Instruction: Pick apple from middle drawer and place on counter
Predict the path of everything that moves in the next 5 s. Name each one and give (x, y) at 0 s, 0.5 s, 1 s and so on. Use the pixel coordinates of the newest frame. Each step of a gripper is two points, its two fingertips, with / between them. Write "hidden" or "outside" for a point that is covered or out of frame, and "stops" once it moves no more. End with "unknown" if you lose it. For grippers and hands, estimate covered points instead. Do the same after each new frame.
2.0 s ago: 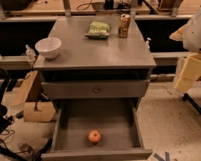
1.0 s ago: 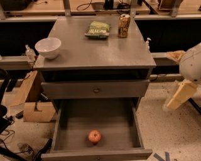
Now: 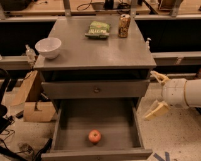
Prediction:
robot gripper: (151, 72)/(143, 119) (139, 79)/(130, 122) (124, 91)/(117, 131) (113, 100)/(108, 138) (108, 104)/(105, 141) (103, 106)/(100, 141) (99, 108)/(96, 142) (96, 112)/(95, 143) (95, 115)/(95, 145) (93, 124)/(93, 143) (90, 127)/(90, 142)

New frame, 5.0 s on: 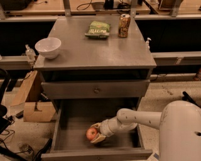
red apple: (92, 134) (92, 135) (97, 133) (106, 127) (118, 117) (125, 104) (127, 98) (132, 79) (134, 56) (132, 39) (122, 38)
robot gripper: (90, 127)/(90, 142) (90, 127)/(91, 143) (95, 125)/(95, 141) (103, 118)/(103, 136) (116, 107)/(115, 126) (124, 95)/(119, 113) (126, 89)/(120, 107) (131, 71)/(124, 87) (134, 50)/(126, 62) (132, 35)/(125, 45) (123, 34)/(116, 43)

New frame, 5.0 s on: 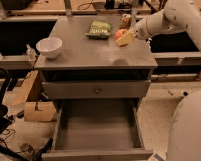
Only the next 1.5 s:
red apple: (122, 38) (121, 44) (121, 46) (121, 46)
robot gripper: (123, 34)/(116, 43) (122, 41)/(115, 51) (122, 43)/(114, 54) (121, 43)/(114, 54)

